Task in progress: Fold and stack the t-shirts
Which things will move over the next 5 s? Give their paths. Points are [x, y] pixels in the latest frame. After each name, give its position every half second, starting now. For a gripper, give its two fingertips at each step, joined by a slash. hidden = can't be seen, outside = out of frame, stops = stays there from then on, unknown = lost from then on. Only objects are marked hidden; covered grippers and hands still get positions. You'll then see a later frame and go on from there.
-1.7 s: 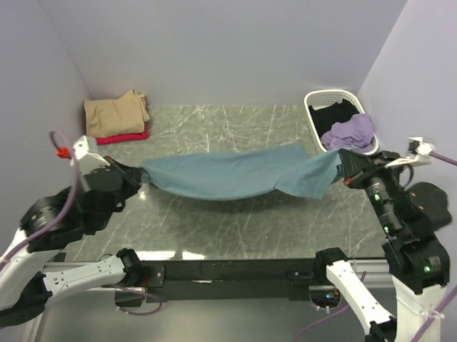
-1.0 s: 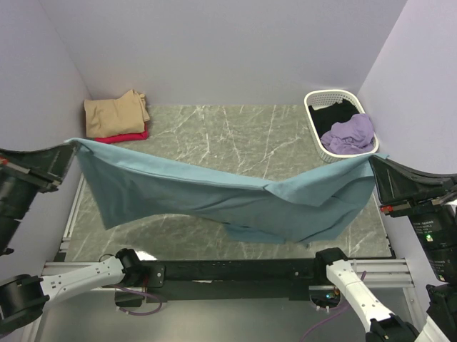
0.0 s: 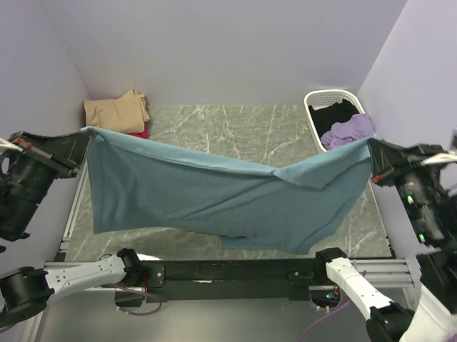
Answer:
blue t-shirt: [228, 196] [225, 183] [224, 179] [222, 168] [221, 154] [220, 159] [220, 160] [220, 163] stops
robot's left gripper: [93, 128]/[93, 128] [126, 112]/[126, 112] [148, 105]/[148, 105] [156, 109]/[156, 109] [154, 97]/[154, 97] [158, 117]/[158, 117] [151, 115]/[151, 115] [149, 123]/[149, 123] [138, 132]/[157, 131] [140, 121]/[162, 120] [156, 117]/[176, 115]
robot's right gripper: [371, 134]/[371, 134] [338, 103]/[338, 103] [301, 93]/[301, 93] [288, 87]/[288, 87] [296, 83]/[296, 83] [286, 108]/[286, 108] [293, 107]/[293, 107] [291, 122]/[291, 122] [283, 141]/[295, 144] [285, 115]/[299, 119] [287, 126]/[299, 130]

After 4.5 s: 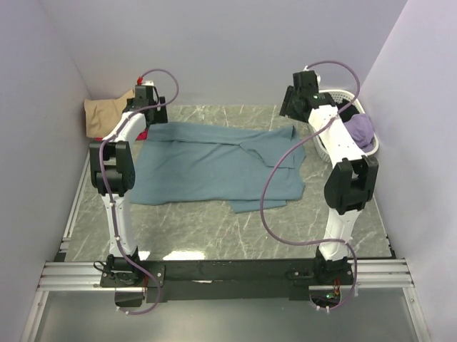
robot's left gripper: [140, 121]/[162, 119] [156, 117]/[176, 115] [166, 125]/[184, 122] [167, 124]/[185, 121] [167, 126]/[184, 123] [163, 127]/[181, 124] [170, 121]/[190, 118] [183, 137]/[203, 134] [178, 141]/[198, 137] [168, 138]/[188, 131] [168, 138]/[187, 131]
robot's right gripper: [285, 115]/[299, 119] [287, 126]/[299, 130] [289, 125]/[299, 129] [286, 131]/[294, 135] [293, 131]/[293, 131] [294, 130]/[305, 135] [278, 128]/[291, 131] [261, 154]/[271, 151] [257, 160]/[264, 156] [254, 160]/[261, 156] [256, 157]/[262, 153]

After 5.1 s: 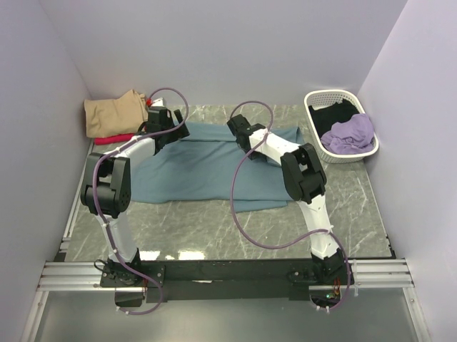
robot's left gripper: [168, 138]/[187, 131] [168, 138]/[188, 131] [169, 138]/[188, 131] [169, 138]/[188, 131] [169, 142]/[190, 136] [177, 133]/[196, 128] [173, 135]/[190, 129] [170, 126]/[186, 119] [172, 128]/[190, 122] [171, 169]/[192, 163] [159, 176]/[180, 168]
robot's right gripper: [260, 155]/[264, 153] [262, 154]/[262, 154] [257, 151]/[257, 151] [248, 158]/[254, 155] [255, 164]/[268, 161] [266, 146]/[278, 149] [263, 145]/[274, 148] [261, 132]/[270, 137] [264, 126]/[274, 130] [261, 181]/[269, 185] [249, 195]/[258, 199]

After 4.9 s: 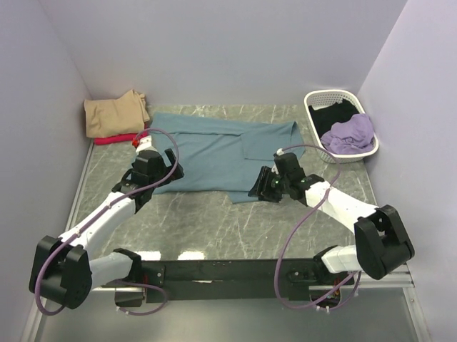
blue t-shirt: [220, 157] [220, 157] [220, 157] [220, 157] [224, 165] [225, 168] stops
robot's left gripper: [159, 176]/[181, 168] [157, 179]/[179, 171] [157, 181]/[179, 172] [158, 180]/[180, 172] [162, 180]/[184, 173] [161, 182]/[184, 174] [163, 186]/[185, 179] stops
robot's right gripper: [249, 194]/[258, 197] [247, 199]/[256, 203] [246, 197]/[251, 200] [252, 197]/[252, 197] [268, 210]/[268, 210] [276, 204]/[287, 209] [283, 208]/[294, 213] [284, 214]/[294, 219] [285, 214]/[285, 214] [292, 217]/[292, 217] [291, 199]/[303, 208]

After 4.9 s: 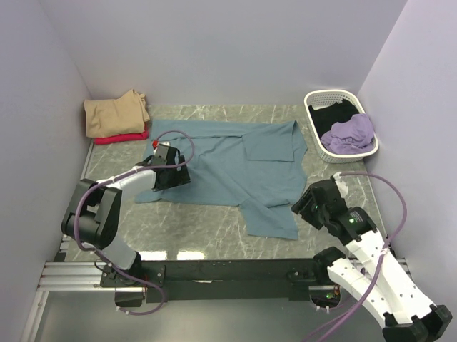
robot's left gripper: [165, 187]/[187, 181] [169, 161]/[191, 154] [176, 150]/[196, 144] [174, 141]/[193, 134] [171, 140]/[189, 132] [168, 157]/[186, 149] [167, 150]/[186, 142] [178, 132]/[196, 125] [179, 143]/[196, 136] [177, 132]/[195, 126] [177, 132]/[194, 126]
robot's right gripper: [293, 208]/[305, 216] [277, 173]/[290, 179] [268, 140]/[280, 145] [266, 138]/[277, 143] [264, 131]/[274, 137] [272, 127]/[282, 134] [273, 125]/[284, 132] [261, 128]/[274, 133] [263, 139]/[276, 143] [264, 163]/[278, 167] [281, 180]/[297, 187]

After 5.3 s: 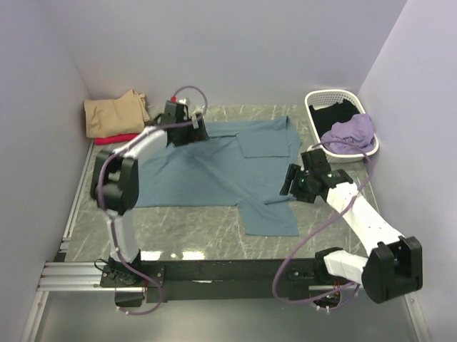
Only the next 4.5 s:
robot's left gripper: [188, 143]/[208, 138] [154, 189]/[175, 178] [138, 200]/[157, 185] [136, 211]/[154, 194] [138, 212]/[154, 195] [138, 207]/[154, 189] [148, 200]/[151, 196] [153, 203]/[153, 203] [151, 204]/[152, 204] [150, 200]/[151, 198]
robot's right gripper: [281, 194]/[296, 199] [284, 215]/[299, 224] [288, 229]/[302, 240] [287, 229]/[301, 240] [285, 227]/[297, 236] [289, 230]/[290, 231] [288, 229]/[288, 229] [288, 228]/[288, 228] [293, 213]/[293, 213] [305, 216]/[305, 216]

